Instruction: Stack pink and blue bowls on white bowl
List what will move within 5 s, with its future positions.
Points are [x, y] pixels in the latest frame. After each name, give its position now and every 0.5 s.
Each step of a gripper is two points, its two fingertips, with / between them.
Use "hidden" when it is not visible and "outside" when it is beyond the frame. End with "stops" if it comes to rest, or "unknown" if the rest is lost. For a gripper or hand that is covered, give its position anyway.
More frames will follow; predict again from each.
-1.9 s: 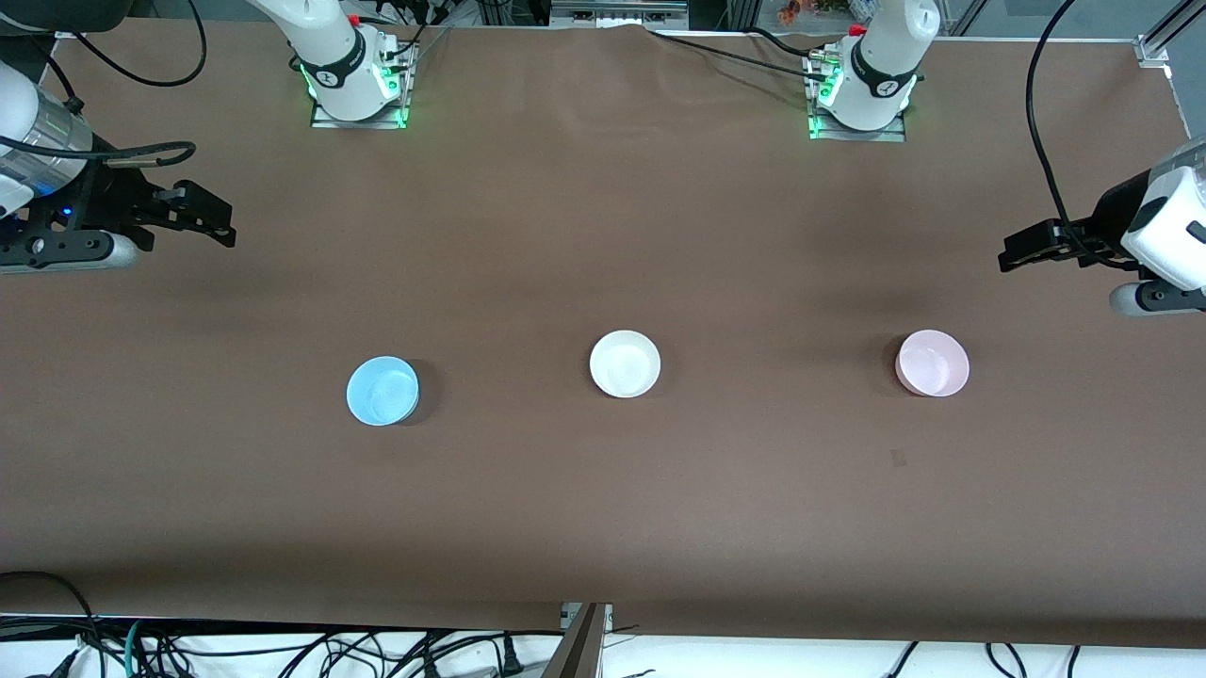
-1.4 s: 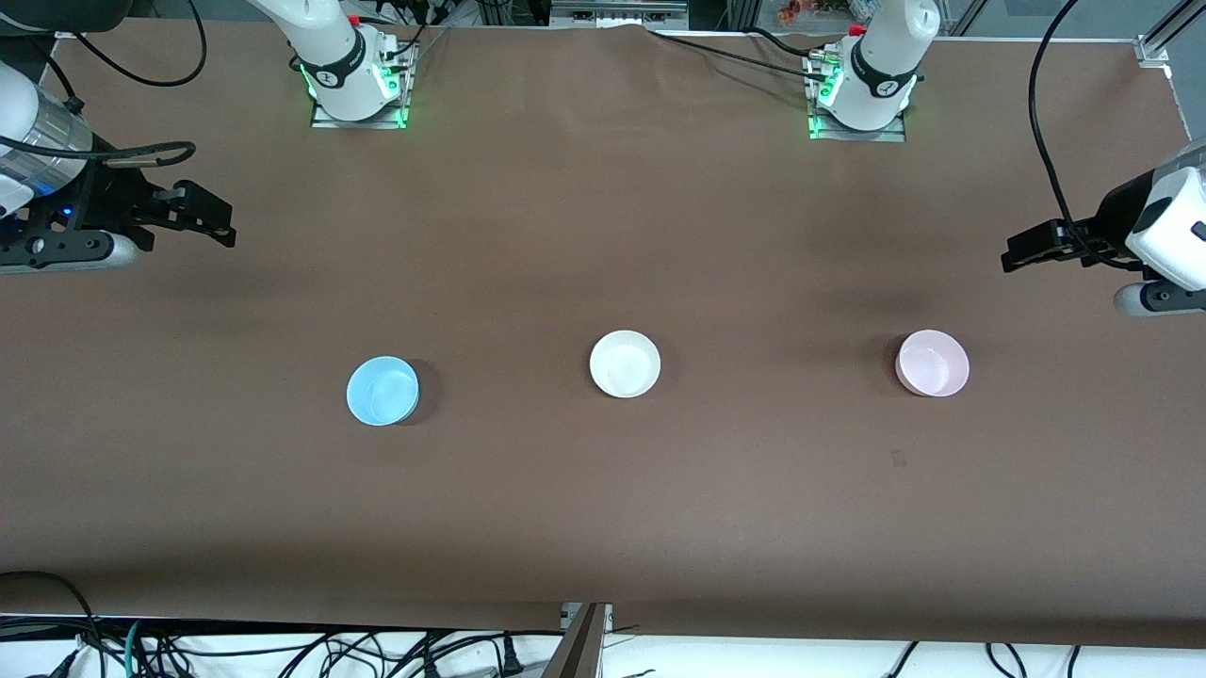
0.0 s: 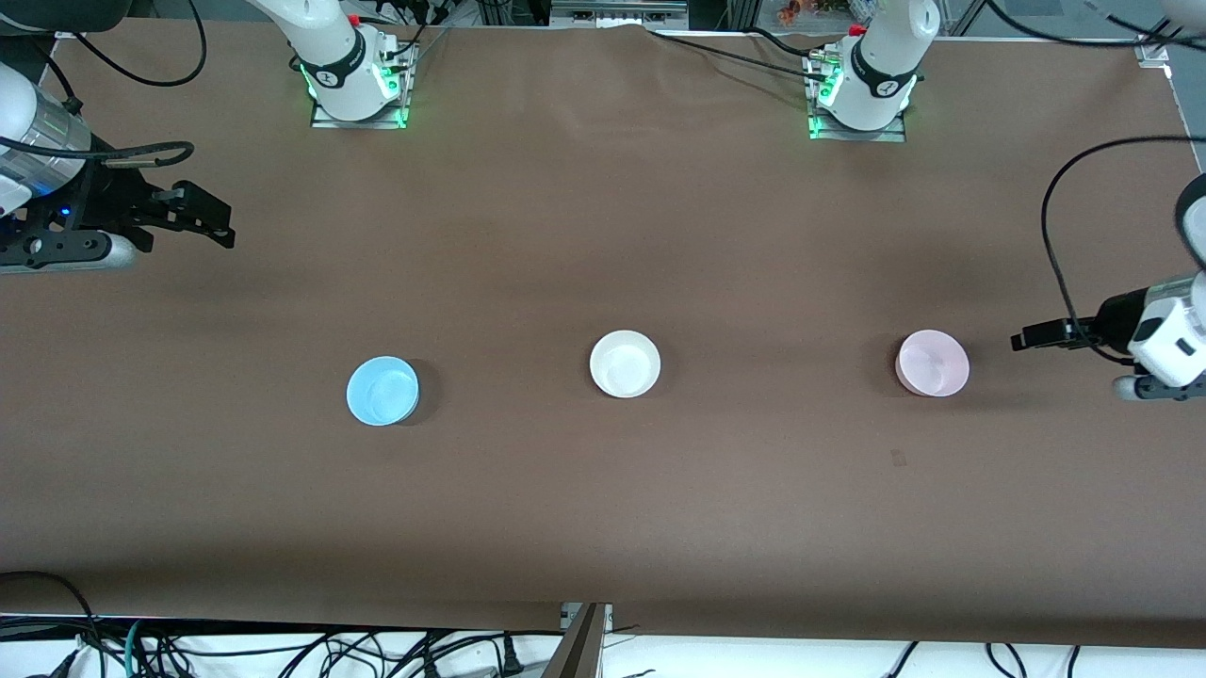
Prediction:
pink bowl: [933, 363] [933, 363] [933, 363] [933, 363] [933, 363] [933, 363] [931, 367] [900, 382] [784, 376] [672, 369] [631, 367]
robot's left gripper: [1013, 344]/[1064, 342] [972, 365]/[1013, 364] [952, 374]/[989, 375] [943, 373]/[972, 375] [951, 371]/[979, 372] [949, 371]/[967, 371] [959, 369]/[960, 369] [930, 381]/[931, 381] [799, 380]/[801, 380] [701, 369]/[702, 369] [662, 363]/[664, 363]
robot's right gripper: [154, 245]/[229, 242] [171, 248]/[245, 243] [190, 268]/[262, 264] [194, 269]/[265, 264] [207, 275]/[278, 269] [225, 300]/[293, 294] [266, 354]/[326, 348] [317, 397]/[367, 392] [341, 395]/[368, 394] [352, 393]/[359, 393] [360, 394]/[361, 394]

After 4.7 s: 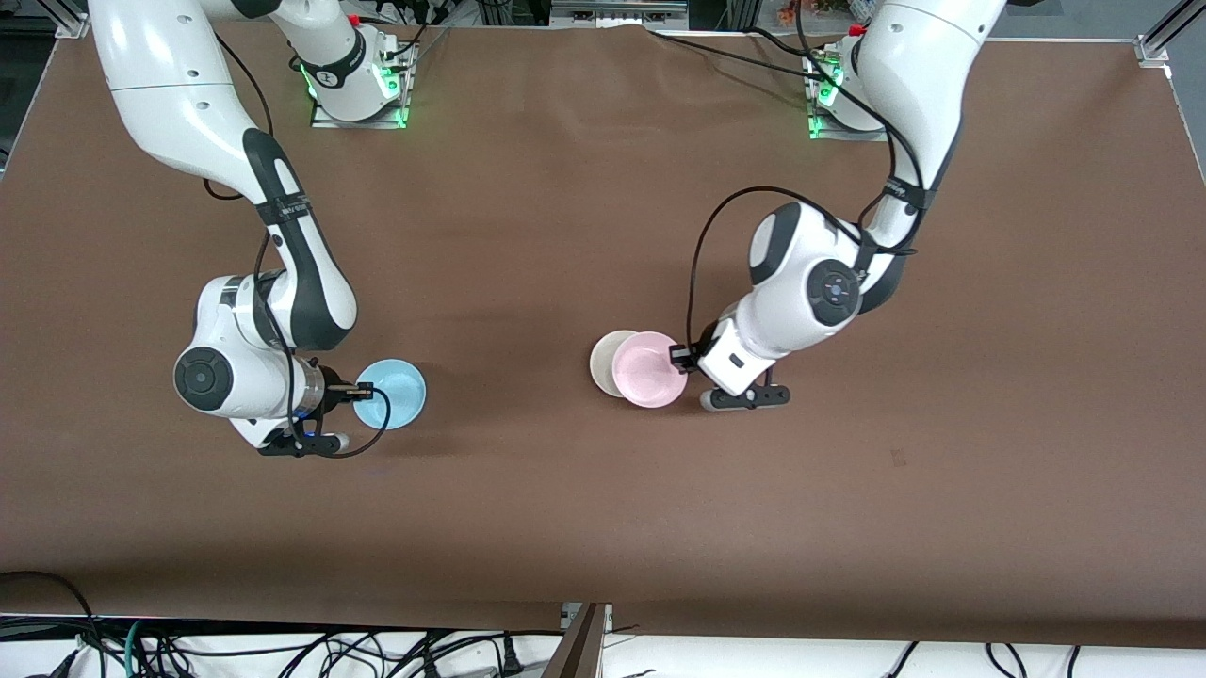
pink bowl: [650, 369] [628, 365] [626, 364] [627, 365] [627, 366] [627, 367] [627, 367] [627, 367] hidden hidden hidden
blue bowl: [390, 394] [402, 392] [431, 370] [469, 336] [494, 330] [518, 325] [571, 336] [625, 358] stops
robot's left gripper: [679, 367]/[680, 367] [656, 362]/[658, 362] [659, 363]/[660, 363] [658, 364]/[659, 364] [656, 367]/[661, 367] [674, 376]/[713, 373] [836, 358]/[895, 347] [957, 296]/[1025, 282] [1005, 258]/[1075, 250] stops
robot's right gripper: [357, 395]/[359, 394] [363, 397]/[365, 397] [406, 373]/[408, 373] [432, 335]/[434, 335] [455, 317]/[456, 317] [468, 313]/[470, 313] [538, 327]/[540, 327] [599, 343]/[600, 344] [603, 359]/[604, 360] [599, 352]/[600, 352] [599, 350]/[600, 351]

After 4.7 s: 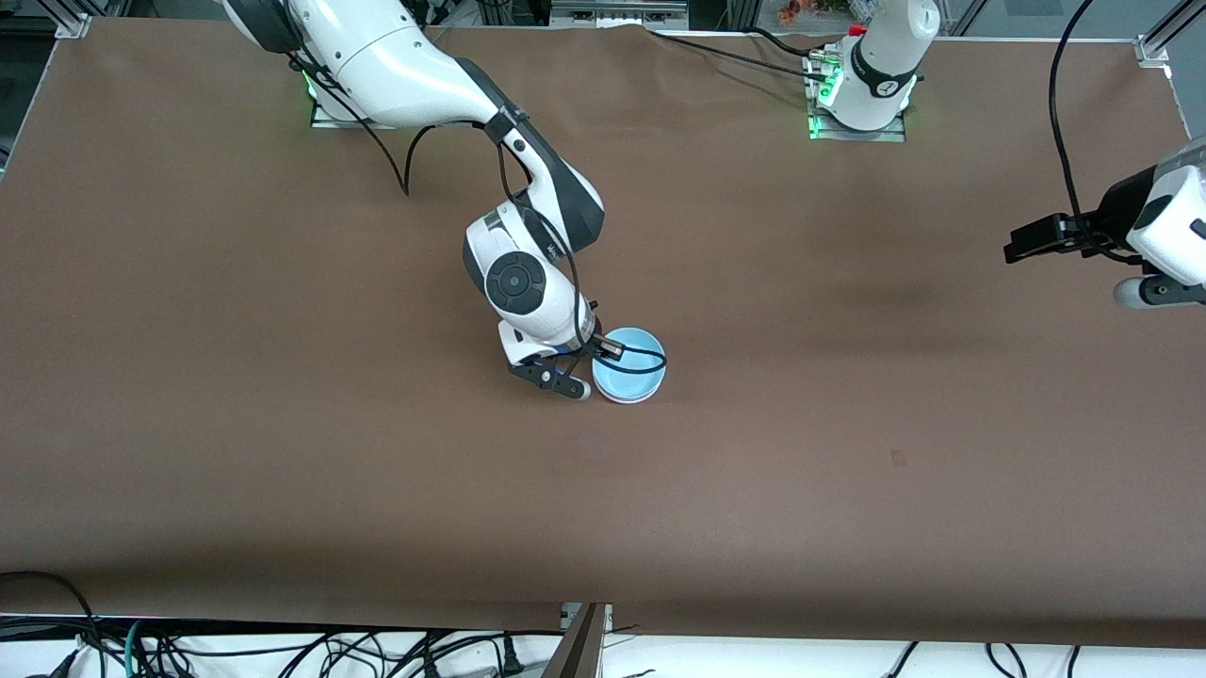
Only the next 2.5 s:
robot's right gripper: [598, 351]/[599, 351] [598, 350]/[601, 351] [581, 349]/[610, 361] [500, 371]/[549, 392] [308, 296]/[372, 307] [190, 222]/[261, 221]

